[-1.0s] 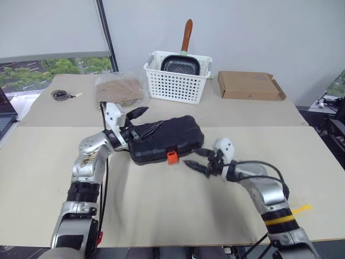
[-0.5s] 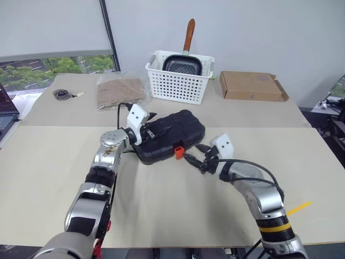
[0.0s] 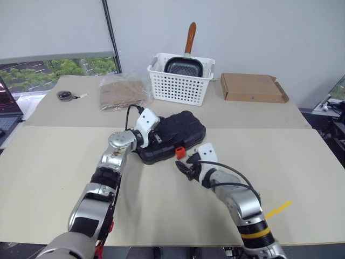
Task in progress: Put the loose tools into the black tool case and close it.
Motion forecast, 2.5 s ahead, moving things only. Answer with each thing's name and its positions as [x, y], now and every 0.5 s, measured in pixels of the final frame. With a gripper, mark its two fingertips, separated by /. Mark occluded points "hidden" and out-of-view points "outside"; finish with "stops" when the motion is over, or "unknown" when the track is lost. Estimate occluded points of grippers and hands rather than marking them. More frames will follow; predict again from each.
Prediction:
right gripper: [187, 159]/[175, 161] [184, 156]/[177, 158] [185, 154]/[178, 156] [185, 153]/[176, 155] [185, 155]/[184, 172] [182, 152]/[181, 168]

